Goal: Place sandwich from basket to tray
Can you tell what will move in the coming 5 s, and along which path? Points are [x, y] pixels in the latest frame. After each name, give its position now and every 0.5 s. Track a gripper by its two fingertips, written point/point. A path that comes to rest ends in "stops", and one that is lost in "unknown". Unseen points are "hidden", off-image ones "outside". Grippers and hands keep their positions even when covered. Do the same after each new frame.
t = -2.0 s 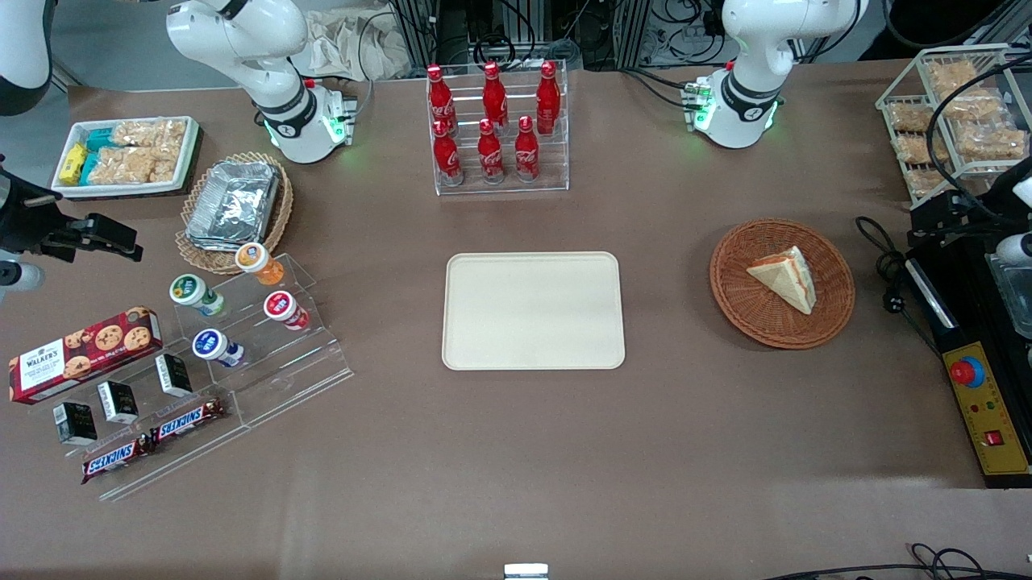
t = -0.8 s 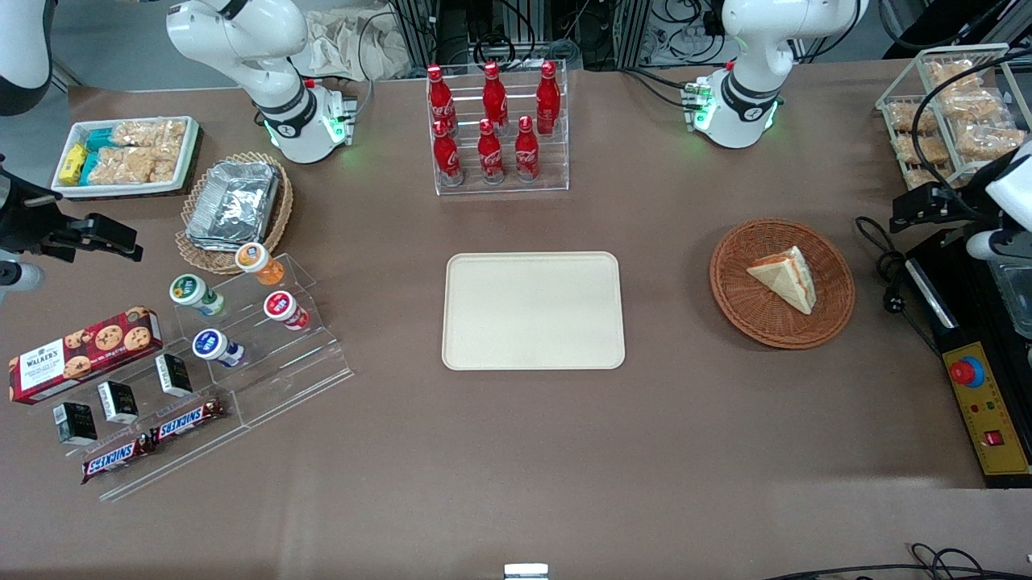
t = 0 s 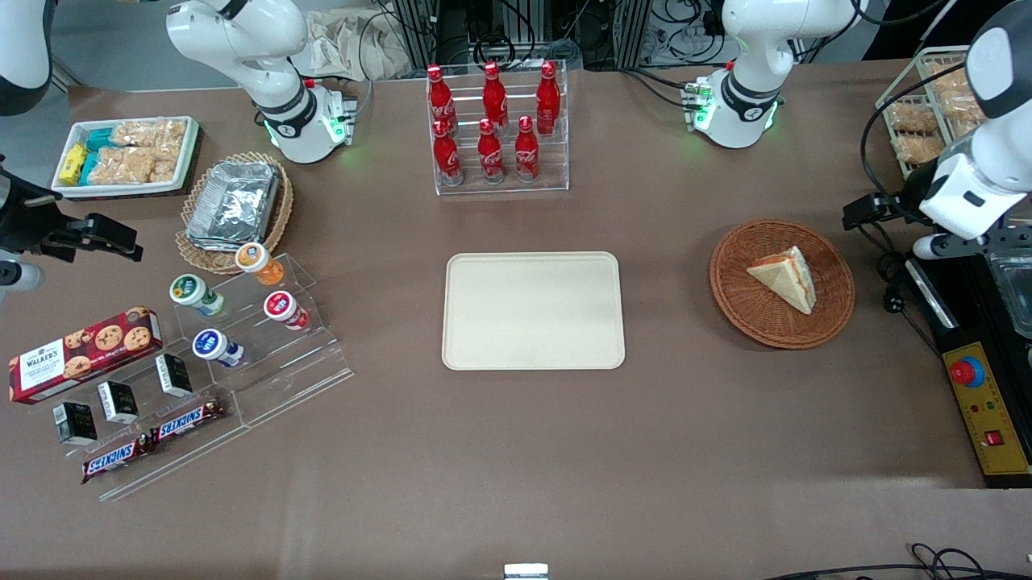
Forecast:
triangular sandwich: [787, 277] [787, 277] [787, 277] [787, 277] [787, 277] [787, 277] [787, 277] [796, 274] [832, 261] [846, 255] [768, 272]
gripper: [847, 225]/[901, 218] [818, 233]/[861, 216] [795, 247]/[828, 227] [784, 259]/[808, 234] [778, 271]/[795, 243] [773, 275]/[790, 248] [773, 276]/[782, 262] [780, 267]/[789, 256] [821, 250]/[834, 238] [825, 239]/[843, 229] [727, 232]/[748, 227]

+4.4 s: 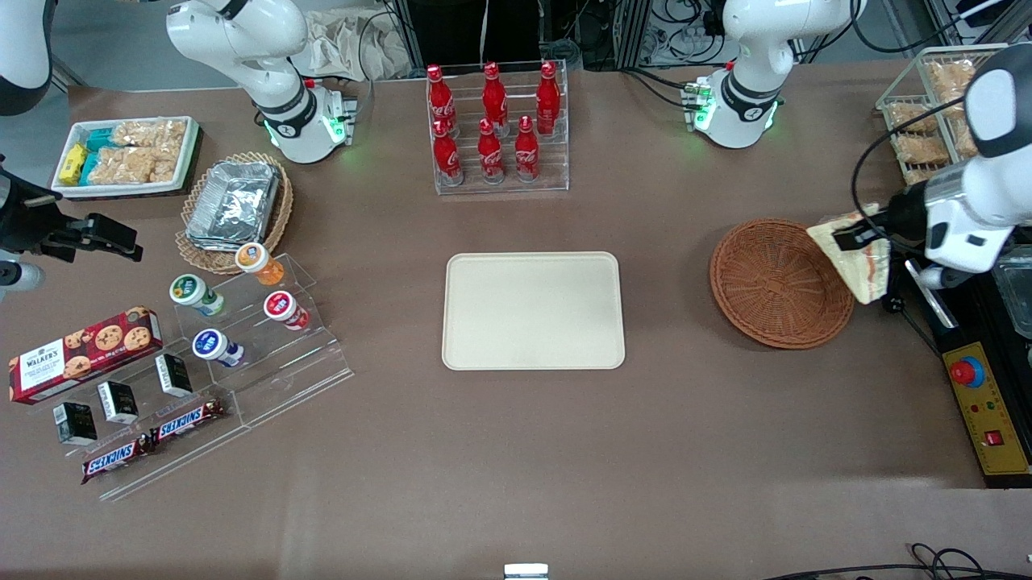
triangular sandwich: [855, 253] [777, 270] [700, 288] [622, 305] [609, 308] stops
gripper: [835, 239]/[852, 229] [739, 233]/[759, 227] [664, 248]/[683, 245] [608, 274]/[626, 270] [600, 284]/[617, 282] [596, 291]/[614, 288] [588, 296]/[622, 291] [610, 301]/[654, 293] [670, 291]/[720, 285] [748, 287]/[803, 285] [850, 264]/[911, 266]

